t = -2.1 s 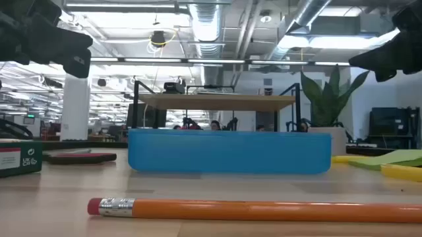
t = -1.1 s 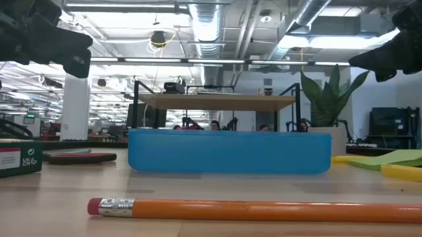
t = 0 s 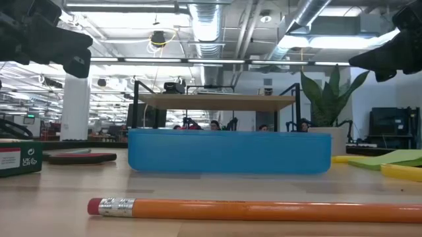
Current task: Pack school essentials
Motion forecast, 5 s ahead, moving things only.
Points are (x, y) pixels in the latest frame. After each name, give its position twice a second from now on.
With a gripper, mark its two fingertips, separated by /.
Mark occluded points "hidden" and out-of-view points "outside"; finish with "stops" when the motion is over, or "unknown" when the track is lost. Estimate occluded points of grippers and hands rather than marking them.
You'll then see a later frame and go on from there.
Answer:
robot's left gripper: (89, 42)/(89, 42) (89, 42)/(89, 42) (89, 42)/(89, 42) (89, 42)/(89, 42) (90, 43)/(90, 43) (97, 31)/(97, 31) (98, 31)/(98, 31) (103, 32)/(103, 31) (109, 38)/(109, 38) stops
robot's right gripper: (350, 61)/(349, 62) (350, 61)/(349, 62) (350, 61)/(349, 62) (350, 61)/(349, 62) (350, 61)/(349, 62) (348, 33)/(347, 34) (360, 4)/(357, 8) outside/(355, 0) (336, 8)/(332, 12) outside outside

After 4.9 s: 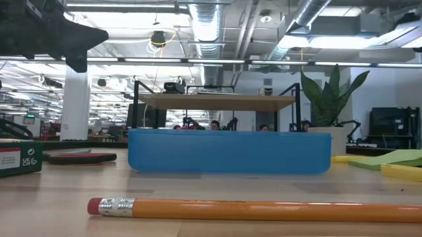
robot's left gripper: (107, 36)/(107, 36) (107, 35)/(107, 35) (98, 21)/(98, 21) (95, 17)/(95, 17) (108, 19)/(108, 19) (114, 17)/(114, 17) (114, 18)/(114, 18) stops
robot's right gripper: outside outside outside outside/(334, 1) outside/(338, 9) (342, 62)/(337, 70) (352, 113)/(350, 113) (345, 138)/(341, 136) (352, 154)/(347, 151) (349, 168)/(347, 163) (348, 168)/(348, 167)

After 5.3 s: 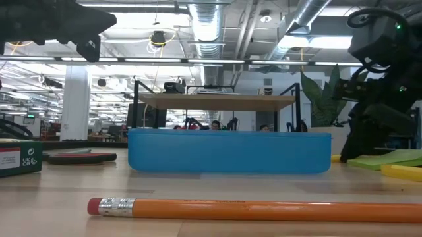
yellow highlighter: (364, 159) (366, 157) (364, 148) (342, 111) (301, 80) (274, 98) (256, 122) (250, 156) (249, 163) stops
robot's right gripper: (345, 162)/(344, 161) (341, 159)/(341, 158) (338, 155)/(338, 154) (316, 119)/(315, 119) (255, 63)/(254, 65) (229, 107)/(228, 107) (229, 107)/(227, 108) (267, 47)/(262, 55) (387, 64)/(371, 79) (416, 133)/(402, 140) (411, 179)/(405, 178)

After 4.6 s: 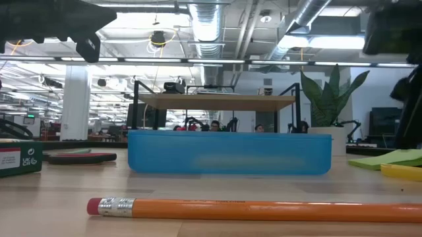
yellow highlighter: (409, 173) (402, 172) (392, 150) (381, 129) (351, 119) (291, 127) (243, 137) (242, 155) (241, 166) stops
robot's left gripper: (116, 15)/(116, 15) (116, 15)/(116, 15) (117, 16)/(117, 16) (117, 17)/(117, 17) (119, 21)/(119, 21) (112, 13)/(112, 13) (117, 21)/(117, 21) (118, 23)/(118, 23) stops
robot's right gripper: (414, 147)/(402, 152) (414, 184)/(407, 181) outside/(420, 185) (403, 150)/(400, 150) (299, 86)/(298, 89) (245, 96)/(245, 99) (229, 112)/(229, 118) (325, 65)/(322, 76) (398, 122)/(399, 132) (413, 137)/(419, 145) (421, 155)/outside

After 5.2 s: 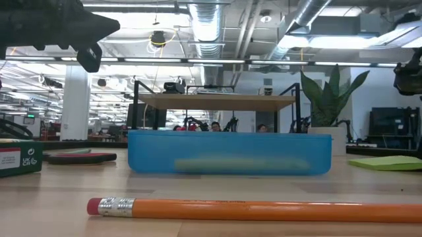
green sticky note pad: (392, 163) (393, 164) (394, 165) (394, 165) (394, 165) (394, 166) (378, 163) (382, 160) stops
robot's right gripper: outside outside outside/(417, 120) outside outside outside/(418, 166) (420, 167)/(418, 166) (390, 117)/(390, 116) (392, 105)/(372, 99) (414, 144)/(369, 130) (419, 187)/(373, 163)

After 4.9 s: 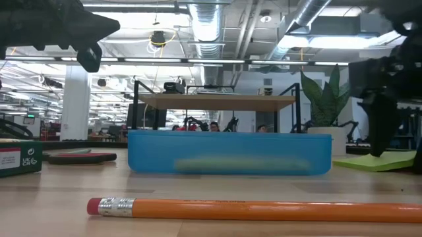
green sticky note pad: (382, 161) (382, 164) (376, 160) (352, 139) (310, 103) (290, 124) (271, 146) (263, 154) stops
robot's left gripper: (119, 25)/(119, 25) (119, 25)/(119, 25) (119, 25)/(119, 25) (119, 25)/(119, 25) (119, 25)/(119, 25) (119, 26)/(119, 26) (119, 26)/(119, 26) (119, 26)/(119, 26) (124, 39)/(124, 39) (119, 76)/(119, 76) (97, 106)/(100, 104)
robot's right gripper: (416, 180)/(371, 157) (412, 185)/(389, 175) (393, 168)/(393, 168) (366, 133)/(366, 133) (313, 73)/(313, 73) (283, 123)/(283, 123) (245, 59)/(236, 65) outside/(282, 9) outside outside outside

